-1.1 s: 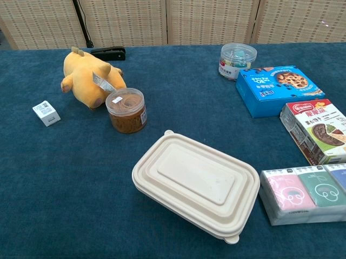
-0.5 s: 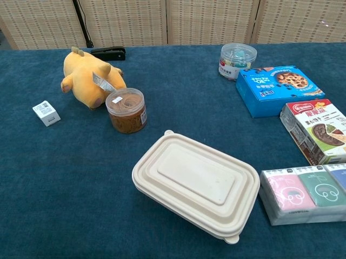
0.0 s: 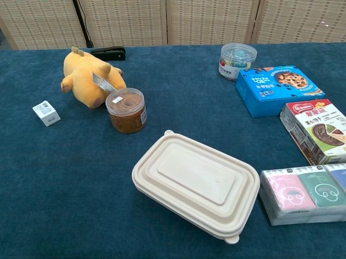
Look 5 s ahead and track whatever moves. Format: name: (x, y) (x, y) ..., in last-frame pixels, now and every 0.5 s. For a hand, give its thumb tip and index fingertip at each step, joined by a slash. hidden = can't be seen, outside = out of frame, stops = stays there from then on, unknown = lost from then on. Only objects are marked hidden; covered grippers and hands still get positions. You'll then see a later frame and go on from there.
five-fingered robot hand: outside (0, 67)/(9, 23) (70, 53)/(76, 24) (105, 60)/(108, 36) (121, 79)/(125, 56) (126, 83)/(132, 59) (127, 78)/(136, 51) (128, 84)/(133, 61) (112, 65)/(114, 47) (128, 65)/(141, 43) (128, 76)/(132, 60)

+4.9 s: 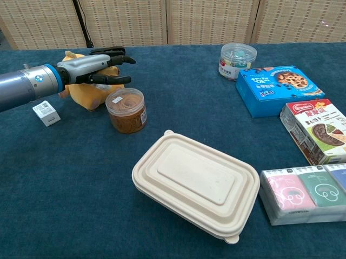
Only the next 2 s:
yellow plush toy: (90, 81) (85, 74) (90, 78) stops
five-fingered robot hand: (131, 79)/(135, 63) (110, 57)/(110, 44) (103, 44)/(103, 30) (46, 70)/(56, 22) outside

